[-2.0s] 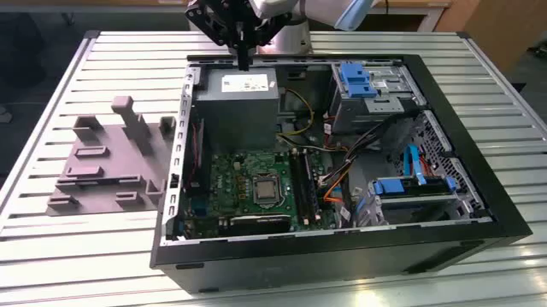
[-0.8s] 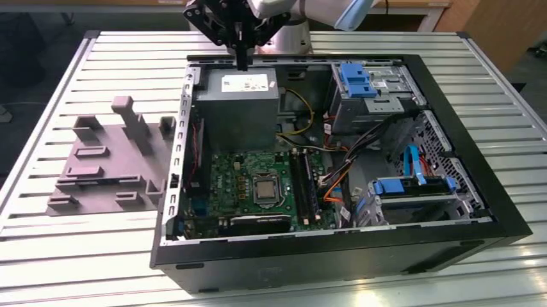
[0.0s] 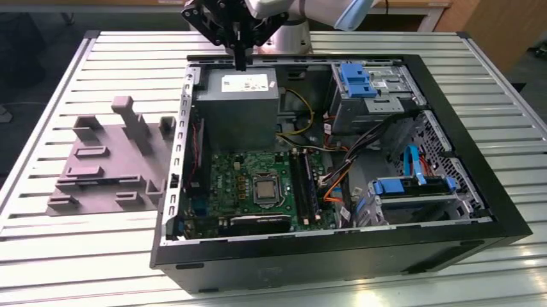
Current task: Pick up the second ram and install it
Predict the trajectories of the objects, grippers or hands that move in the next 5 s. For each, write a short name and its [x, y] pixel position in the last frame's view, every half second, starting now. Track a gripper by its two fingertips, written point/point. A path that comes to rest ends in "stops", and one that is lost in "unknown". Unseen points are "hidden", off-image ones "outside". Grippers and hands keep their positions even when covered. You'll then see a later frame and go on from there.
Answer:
gripper: [243, 72]/[243, 72] [241, 72]/[241, 72] [239, 72]/[239, 72] [236, 73]/[235, 73] [231, 73]/[230, 73] [227, 73]/[226, 73] [223, 73]/[223, 73] [220, 73]/[220, 73] [219, 73]/[218, 73] stops

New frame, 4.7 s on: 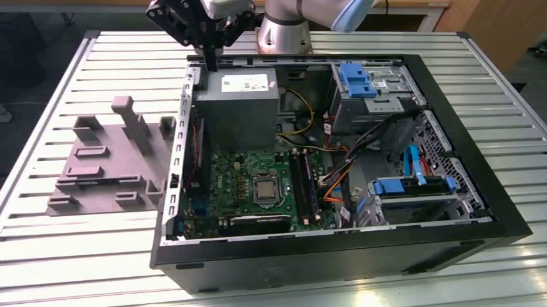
gripper: [216, 73]/[216, 73] [213, 73]/[213, 73] [210, 73]/[210, 73] [207, 73]/[207, 73] [204, 73]/[204, 73] [200, 73]/[200, 73] [196, 73]/[196, 73] [191, 74]/[191, 74] [185, 74]/[185, 74] [181, 74]/[180, 74] [176, 74]/[176, 74]

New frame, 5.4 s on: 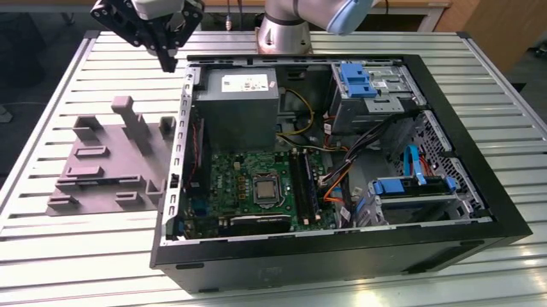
gripper: [173, 74]/[173, 74] [170, 74]/[170, 74] [167, 74]/[167, 74] [164, 74]/[163, 74] [160, 74]/[159, 74] [155, 74]/[155, 74] [152, 74]/[151, 74] [148, 75]/[148, 75] [145, 75]/[144, 75] [141, 75]/[140, 75] [137, 75]/[136, 75]

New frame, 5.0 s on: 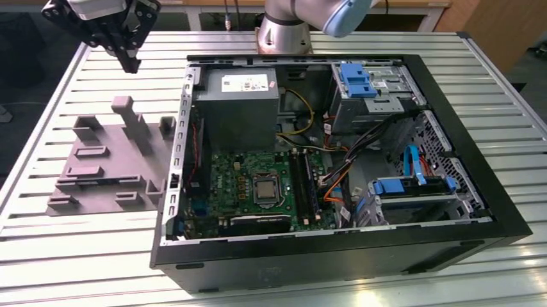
gripper: [137, 75]/[136, 75] [132, 75]/[132, 75] [129, 75]/[128, 75] [125, 75]/[125, 75] [122, 75]/[122, 75] [117, 75]/[117, 75] [114, 76]/[114, 76] [112, 78]/[112, 78] [110, 81]/[110, 81] [108, 83]/[108, 83] [107, 85]/[106, 85]

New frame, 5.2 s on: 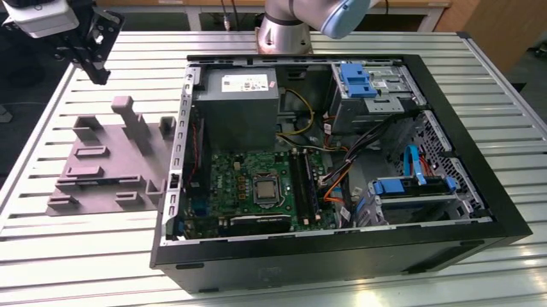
gripper: [106, 86]/[106, 86] [106, 87]/[105, 87] [105, 89]/[105, 89] [103, 91]/[103, 91] [101, 93]/[100, 93] [98, 95]/[98, 95] [96, 97]/[95, 97] [93, 98]/[93, 98] [90, 100]/[90, 100] [88, 101]/[88, 101] [85, 104]/[85, 104]

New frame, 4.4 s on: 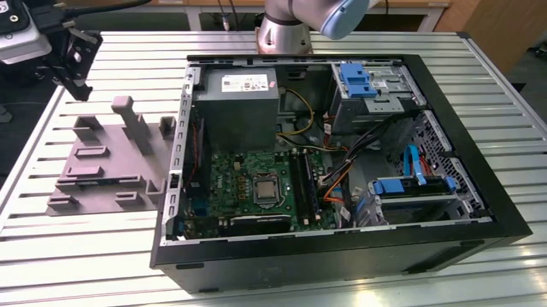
gripper: [89, 101]/[88, 101] [86, 103]/[85, 103] [83, 106]/[83, 106] [82, 109]/[81, 109] [81, 112]/[80, 112] [80, 115]/[79, 115] [79, 117]/[78, 117] [78, 120]/[77, 120] [77, 123]/[76, 123] [77, 127]/[76, 127] [77, 131]/[77, 131]

